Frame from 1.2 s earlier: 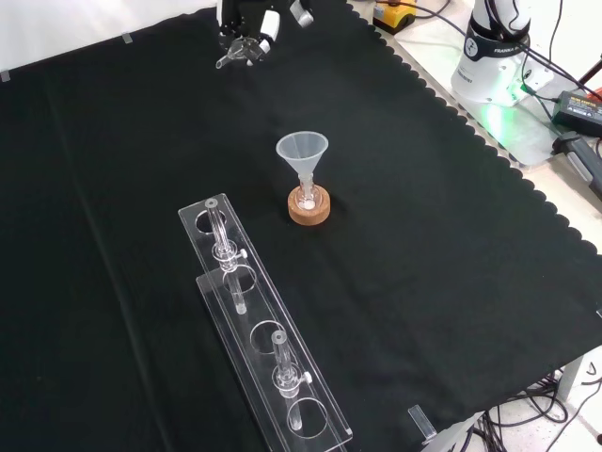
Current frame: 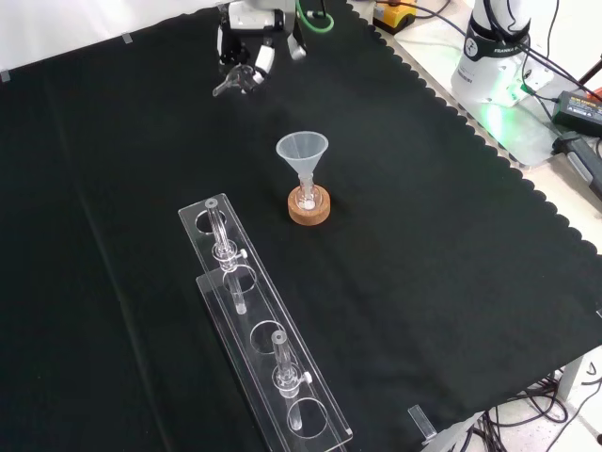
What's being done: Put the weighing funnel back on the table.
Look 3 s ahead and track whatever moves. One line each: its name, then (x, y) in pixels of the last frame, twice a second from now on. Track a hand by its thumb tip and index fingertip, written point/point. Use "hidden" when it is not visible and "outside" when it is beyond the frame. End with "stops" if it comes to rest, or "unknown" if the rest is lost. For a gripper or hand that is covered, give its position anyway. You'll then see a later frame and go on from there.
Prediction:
clear glass weighing funnel: (237, 79) (245, 102) (251, 116) (248, 121) stops
five-fingered robot hand: (247, 88)/(228, 71) (255, 110)/(236, 93) (261, 125)/(243, 106) (263, 127)/(228, 105) (270, 118)/(212, 98) (274, 90)/(203, 73) (274, 69)/(198, 52)

